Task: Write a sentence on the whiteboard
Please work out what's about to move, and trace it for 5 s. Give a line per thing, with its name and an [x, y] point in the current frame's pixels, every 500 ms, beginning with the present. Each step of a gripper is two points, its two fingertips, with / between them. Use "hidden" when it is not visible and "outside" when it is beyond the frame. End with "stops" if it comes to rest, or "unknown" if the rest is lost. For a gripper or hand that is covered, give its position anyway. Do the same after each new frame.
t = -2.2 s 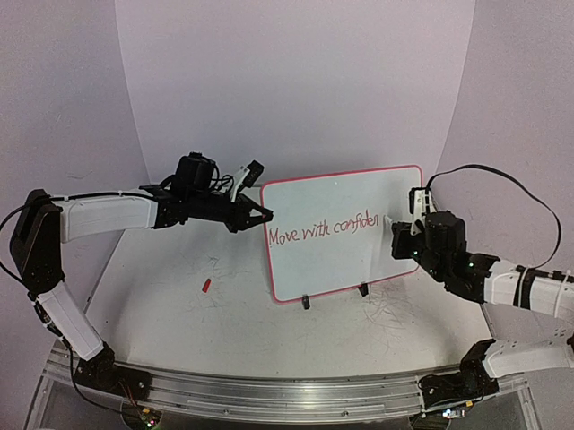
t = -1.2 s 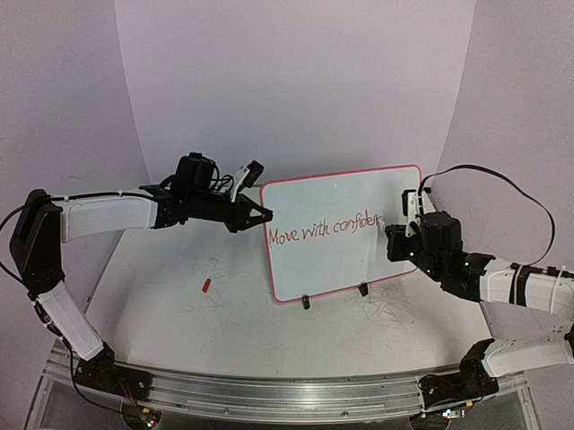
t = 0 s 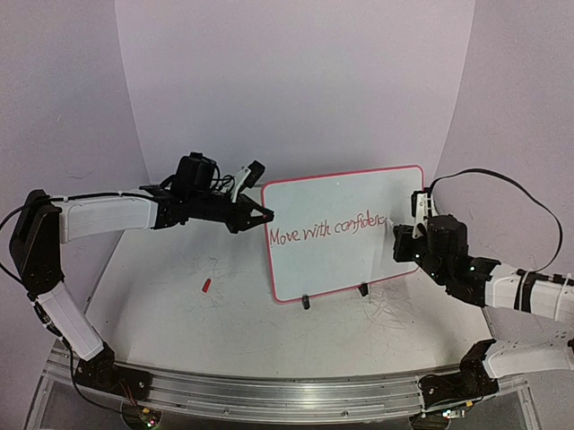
white marker pen: [396, 228] [395, 230] [398, 227] [397, 227] [397, 231] [402, 234] [409, 233] [413, 228] [410, 227] stops
right gripper: [393, 230]/[397, 226] [393, 232]/[397, 227] [395, 228]/[400, 223] [394, 229]/[398, 225] [394, 233]/[399, 228] [399, 235]/[403, 231] [407, 235]/[411, 231] [410, 230]/[414, 226] [408, 229]/[412, 224] [406, 225]/[411, 220] [405, 225]/[409, 220]

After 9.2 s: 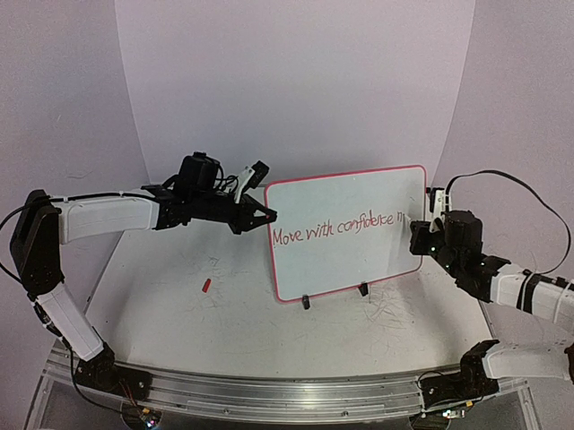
white marker pen: [413, 224] [413, 225] [414, 225] [414, 223] [414, 222] [417, 223] [425, 221] [420, 222] stops
right gripper: [410, 226]/[414, 221] [411, 226]/[415, 222] [411, 227]/[416, 223] [412, 225]/[416, 221] [411, 224]/[415, 219] [414, 224]/[419, 220] [423, 223]/[428, 219] [418, 224]/[422, 219] stops

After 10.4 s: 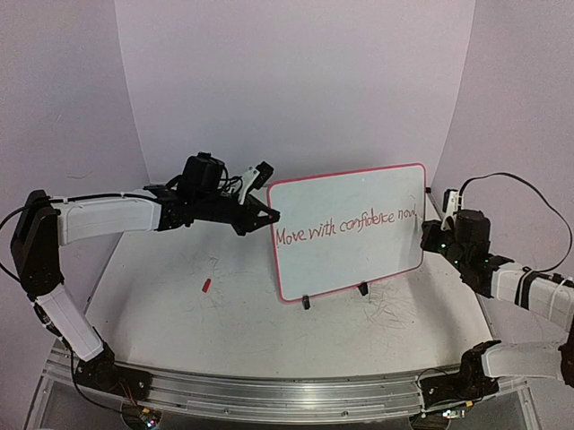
white marker pen: [424, 223] [440, 215] [446, 210] [446, 210] [445, 211] [442, 212] [432, 213] [404, 218] [390, 223] [398, 213] [378, 212]
red marker cap: [206, 285] [206, 285] [206, 285] [206, 285] [206, 285] [206, 285] [206, 285] [206, 285] [206, 285] hidden [239, 219]
left gripper: [279, 219]/[279, 213] [277, 218]/[278, 213] [271, 217]/[272, 211] [269, 217]/[270, 211] [261, 217]/[262, 211] [250, 218]/[252, 212] [233, 239]/[234, 232] [218, 268]/[217, 259] [206, 288]/[211, 281] [196, 285]/[202, 282] [228, 239]/[231, 234]
right gripper: [422, 225]/[426, 220] [437, 217]/[442, 212] [443, 211]/[448, 207] [443, 211]/[448, 207] [442, 212]/[446, 208] [439, 214]/[444, 209] [430, 215]/[434, 211] [403, 222]/[407, 217] [389, 226]/[392, 220] [397, 216]/[401, 211] [378, 216]/[381, 209]

